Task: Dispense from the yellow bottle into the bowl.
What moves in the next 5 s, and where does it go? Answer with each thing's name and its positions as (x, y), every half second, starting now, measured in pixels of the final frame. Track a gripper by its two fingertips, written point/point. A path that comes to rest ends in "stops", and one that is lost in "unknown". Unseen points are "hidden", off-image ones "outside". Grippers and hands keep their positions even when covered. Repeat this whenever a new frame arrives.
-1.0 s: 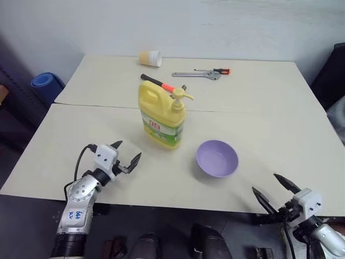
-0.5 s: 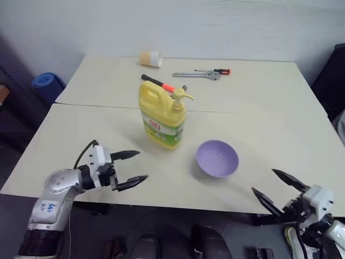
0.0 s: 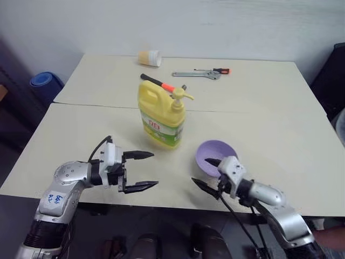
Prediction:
purple bowl: (217, 159) (213, 157) (222, 117) (211, 112) (209, 108) (209, 107) (208, 106) (207, 106) (208, 108) (222, 120) (246, 140)
left gripper: (155, 155)/(159, 182) (154, 157)/(158, 185) (151, 99)/(157, 124) (190, 62)/(192, 65) (190, 73)/(191, 76) (194, 77)/(196, 80) (195, 80)/(197, 83) (194, 81)/(196, 84) (192, 83)/(194, 86) (178, 84)/(180, 86) (131, 122)/(133, 126)
right gripper: (204, 159)/(191, 178) (201, 166)/(197, 168) (211, 129)/(206, 134) (203, 124)/(199, 129) (201, 119)/(196, 125) (201, 118)/(196, 125) (200, 116)/(195, 123) (199, 115)/(194, 122) (200, 117)/(195, 123) (214, 129)/(209, 134) (236, 149)/(232, 153)

